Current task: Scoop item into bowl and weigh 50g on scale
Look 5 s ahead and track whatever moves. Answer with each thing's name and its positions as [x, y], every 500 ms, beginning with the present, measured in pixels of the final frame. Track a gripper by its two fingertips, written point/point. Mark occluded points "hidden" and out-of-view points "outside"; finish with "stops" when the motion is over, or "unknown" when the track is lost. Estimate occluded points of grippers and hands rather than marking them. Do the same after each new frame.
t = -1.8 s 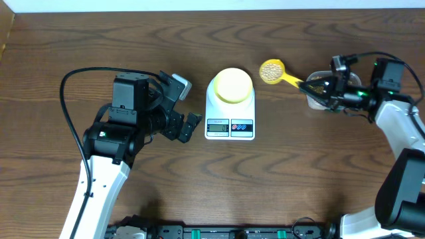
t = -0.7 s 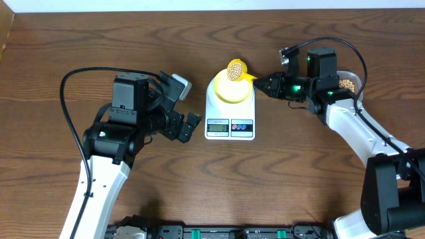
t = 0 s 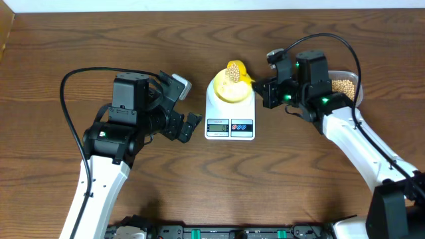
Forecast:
yellow measuring scoop: [242, 74] [244, 76] [241, 76] [240, 77] [239, 75] [237, 71] [260, 51] [334, 59] [356, 75] [344, 86] [331, 90]
robot's right gripper: [254, 85]/[254, 85] [256, 86]/[256, 86] [254, 87]/[254, 87] [254, 88]/[254, 88] [254, 87]/[254, 87] [251, 82]/[251, 82] [264, 70]/[264, 70] [338, 77]/[338, 77] [354, 94]/[354, 94] [340, 98]/[340, 98] [323, 98]/[323, 98]

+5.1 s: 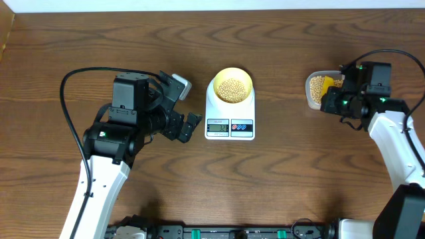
yellow measuring scoop: [329, 90] [330, 92] [338, 91] [346, 89] [349, 88] [333, 86] [317, 83] [293, 78] [262, 71] [256, 63] [252, 65]
robot's right gripper: [323, 98]/[323, 98] [331, 101]/[331, 101] [340, 104]/[340, 104] [354, 103]/[354, 103] [368, 102]/[368, 102] [369, 100]/[369, 100] [342, 97]/[342, 97] [313, 92]/[313, 92] [280, 80]/[280, 80] [267, 74]/[267, 74] [262, 77]/[262, 77]

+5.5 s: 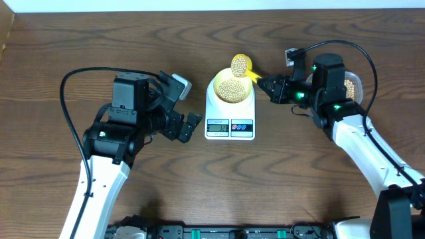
yellow measuring scoop: [247, 70] [246, 70] [239, 72] [241, 71] [243, 70] [244, 70] [244, 71] [244, 72] [246, 70] [249, 68] [260, 68]
robot's right gripper: [259, 81]/[259, 81] [258, 82]/[258, 82] [253, 84]/[253, 84] [255, 83]/[255, 83] [256, 82]/[256, 82] [257, 82]/[257, 82] [258, 85]/[258, 85] [258, 85]/[258, 85] [258, 85]/[258, 85] [258, 84]/[258, 84] [268, 76]/[268, 76]

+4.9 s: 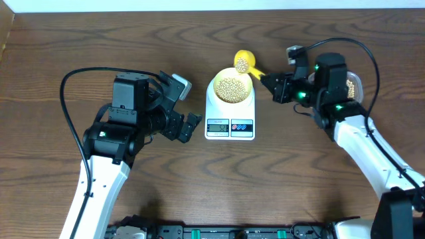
yellow measuring scoop: [250, 66] [297, 76] [343, 86] [349, 89] [329, 71] [304, 48] [280, 25] [258, 53] [240, 78] [235, 86] [231, 89]
robot's right gripper: [263, 78]/[263, 78] [313, 78]/[313, 78] [352, 97]/[352, 97] [354, 99]/[354, 99] [348, 100]/[348, 100] [347, 91]/[347, 91] [286, 47]/[286, 47] [246, 89]/[246, 89] [250, 90]/[250, 90] [247, 98]/[247, 98] [242, 106]/[242, 106]

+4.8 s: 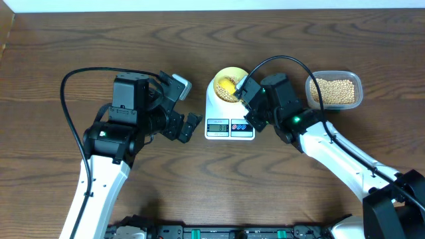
yellow measuring scoop: [232, 90] [230, 89] [238, 82] [231, 72] [266, 64] [320, 78] [339, 82] [357, 86] [358, 86] [355, 85] [363, 89]
robot's right gripper: [244, 103]/[244, 103] [239, 101]/[239, 101] [249, 94]/[249, 94] [240, 87]/[240, 87] [280, 75]/[280, 75] [333, 91]/[333, 91] [359, 105]/[359, 105] [368, 105]/[368, 105] [365, 96]/[365, 96] [366, 100]/[366, 100] [368, 102]/[368, 102]

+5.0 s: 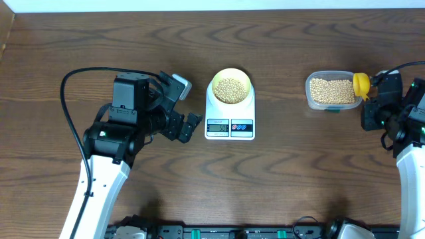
yellow measuring scoop: [363, 89] [355, 91] [351, 95] [347, 99] stops
robot's right gripper: [368, 102]/[368, 102] [359, 99]/[359, 99] [352, 96]/[352, 96] [340, 92]/[356, 117] [364, 115]/[388, 143] [384, 123]/[419, 149] [368, 151]/[402, 177] [367, 152]/[402, 178] [351, 136]/[388, 152] [332, 134]/[370, 140] [325, 133]/[364, 134]

